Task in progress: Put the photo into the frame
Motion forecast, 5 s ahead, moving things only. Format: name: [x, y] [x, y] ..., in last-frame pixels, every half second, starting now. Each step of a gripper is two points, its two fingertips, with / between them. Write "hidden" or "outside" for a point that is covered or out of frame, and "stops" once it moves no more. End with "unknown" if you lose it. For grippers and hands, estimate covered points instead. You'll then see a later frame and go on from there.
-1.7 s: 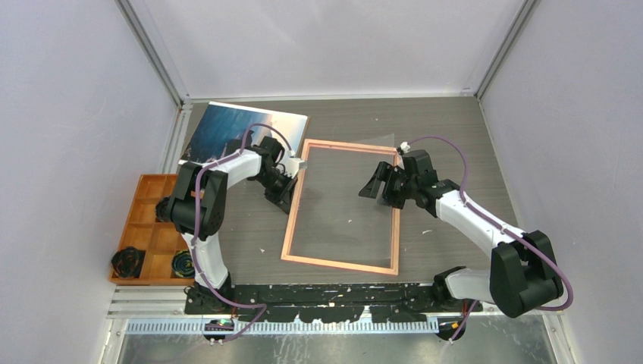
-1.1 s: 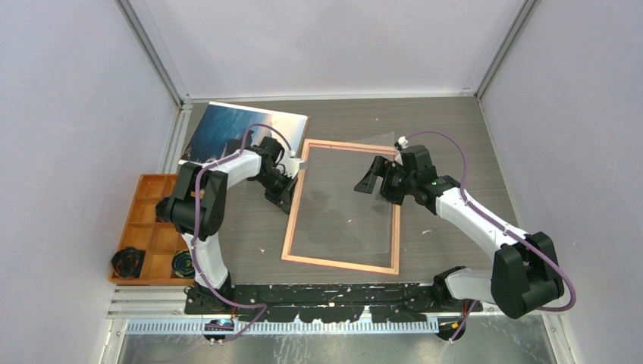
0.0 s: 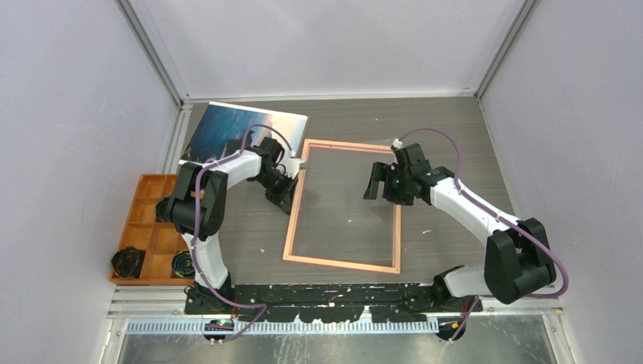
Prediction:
wooden picture frame: [347, 204] [347, 204] [347, 204] [347, 204] [351, 203] [358, 202] [364, 200] [365, 200] [365, 200] [367, 200] [370, 201]
clear pane: [347, 202] [347, 203] [347, 204] [347, 204] [351, 203] [358, 202] [364, 200] [365, 200] [365, 200] [367, 200] [370, 201]
robot's left gripper: [290, 212]/[291, 212] [290, 212]/[291, 212] [290, 212]/[291, 212] [290, 212]/[291, 212] [290, 212]/[291, 212] [302, 209]/[302, 209] [293, 166]/[296, 168] [216, 145]/[228, 146] [206, 153]/[217, 154] [215, 156]/[224, 158] [243, 159]/[250, 163]
robot's right gripper: [365, 197]/[389, 202] [368, 198]/[393, 202] [369, 198]/[394, 201] [371, 199]/[397, 201] [373, 195]/[399, 199] [384, 179]/[408, 190] [356, 172]/[380, 182] [286, 147]/[309, 155] [282, 136]/[304, 144] [291, 135]/[312, 145] [308, 130]/[329, 142]

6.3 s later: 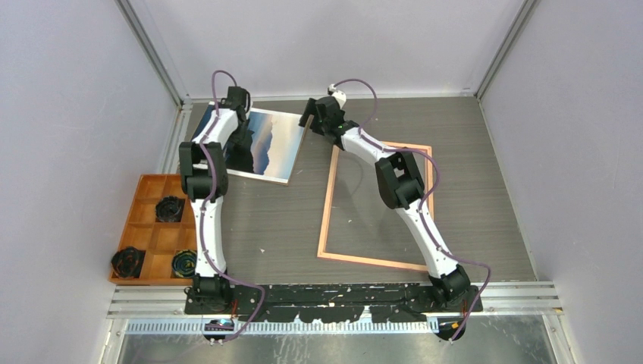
landscape photo with white back: [246, 141] [246, 141] [246, 141] [244, 142] [242, 143] [242, 146] [242, 146] [242, 146] [243, 146] [249, 150] [256, 154]
robot's left gripper: [224, 143]/[234, 146] [226, 145]/[235, 148] [228, 147]/[236, 150] [228, 148]/[235, 152] [227, 152]/[234, 156] [233, 161]/[239, 165] [239, 169]/[245, 173] [239, 171]/[244, 175] [239, 174]/[244, 179] [235, 189]/[240, 196] [233, 190]/[238, 197]
robot's right gripper: [301, 121]/[322, 128] [299, 109]/[315, 118] [295, 108]/[308, 117] [288, 127]/[302, 134] [280, 160]/[292, 164] [267, 200]/[276, 201] [301, 138]/[319, 145] [293, 121]/[309, 128] [291, 117]/[306, 125] [291, 122]/[304, 129] [300, 137]/[312, 144]

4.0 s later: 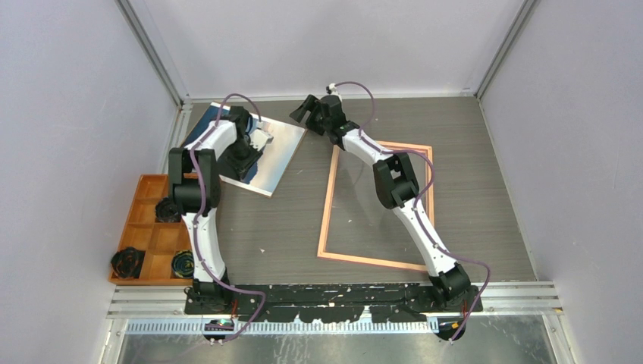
landscape photo with white back: [243, 146] [249, 150] [256, 154] [261, 158] [264, 161] [265, 162] [265, 162] [266, 163] [266, 163] [303, 145] [374, 103]
brown backing board: hidden [244, 146] [251, 150] [256, 154] [261, 156] stops
robot's left gripper: [239, 174]/[244, 178] [236, 189]/[241, 195] [233, 189]/[238, 196] [232, 194]/[237, 201] [233, 177]/[239, 184] [231, 180]/[237, 187] [232, 181]/[237, 188] [232, 181]/[237, 188] [232, 181]/[237, 188] [226, 172]/[243, 190] [222, 157]/[246, 168]
robot's right gripper: [291, 117]/[306, 125] [290, 121]/[303, 128] [299, 135]/[311, 142] [304, 150]/[320, 159] [305, 164]/[323, 174] [310, 174]/[329, 184] [307, 175]/[321, 187] [308, 171]/[315, 186] [310, 181]/[312, 184] [312, 178]/[312, 178] [394, 131]/[394, 131]

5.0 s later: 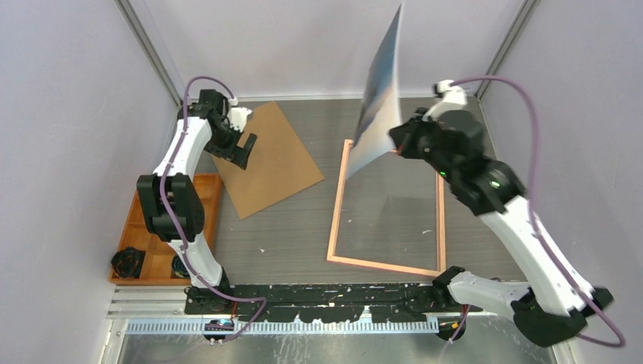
landscape photo with white back: [376, 103] [415, 146] [394, 202] [391, 205] stops
robot's left gripper: [222, 157]/[246, 167] [228, 169]/[251, 178] [229, 169]/[252, 179] [230, 170]/[253, 180] [230, 170]/[253, 181] [230, 170]/[252, 182] [230, 171]/[252, 183] [217, 169]/[241, 182] [199, 168]/[219, 184] [195, 157]/[213, 171] [208, 162]/[223, 174]
robot's right gripper: [391, 131]/[392, 131] [371, 182]/[372, 182] [369, 220]/[370, 220] [360, 223]/[360, 223] [364, 225]/[364, 225] [370, 228]/[370, 228] [340, 231]/[370, 225] [325, 200]/[353, 201] [304, 159]/[329, 165] [301, 147]/[323, 154] [302, 153]/[323, 161]

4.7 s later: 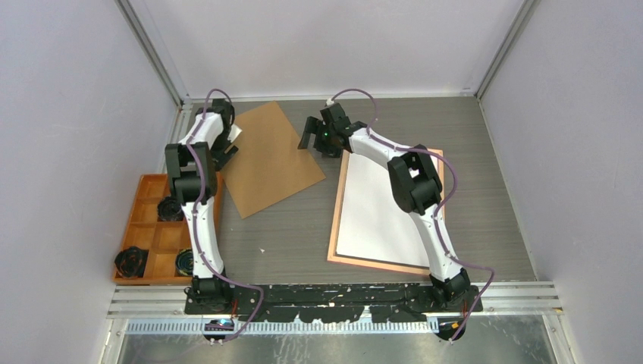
brown backing board: [261, 157] [267, 162] [274, 167] [278, 171] [278, 173] [278, 174] [275, 173] [273, 172] [283, 176] [287, 174] [285, 165]
robot's left gripper: [196, 158]/[214, 171] [214, 164]/[229, 176] [217, 169]/[231, 181] [219, 170]/[234, 181] [219, 170]/[234, 181] [223, 174]/[234, 182] [221, 175]/[233, 184] [224, 174]/[236, 183] [244, 179]/[255, 187] [246, 175]/[263, 188] [251, 154]/[266, 180]
robot's right gripper: [300, 149]/[322, 155] [304, 156]/[326, 165] [305, 175]/[328, 183] [298, 162]/[322, 168] [305, 161]/[330, 164] [303, 157]/[323, 168] [307, 147]/[318, 165] [299, 148]/[305, 165] [287, 153]/[291, 169] [307, 170]/[310, 173] [310, 167]/[311, 168]

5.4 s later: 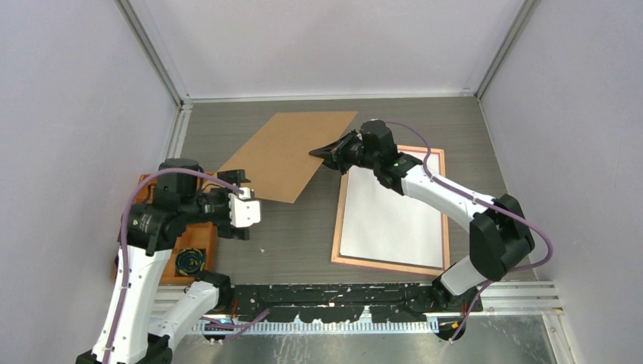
brown backing board: [287, 153] [282, 146] [282, 146] [292, 155] [310, 179] [295, 191] [293, 188] [293, 183] [311, 166] [363, 134] [384, 133]
robot's left gripper: [250, 181]/[253, 219] [257, 170]/[259, 181] [259, 162]/[260, 163] [259, 156]/[259, 157] [259, 185]/[259, 186] [259, 187]/[259, 188] [257, 186]/[257, 187] [259, 175]/[259, 176] [251, 110]/[268, 150] [257, 127]/[277, 156] [298, 169]/[312, 182]
robot's right gripper: [311, 154]/[311, 155] [311, 150]/[311, 151] [313, 144]/[316, 160] [348, 164]/[368, 153] [346, 193]/[357, 163] [329, 204]/[336, 174] [322, 198]/[328, 172] [320, 184]/[320, 182] [322, 166]/[322, 165] [384, 131]/[384, 131] [433, 153]/[433, 153]

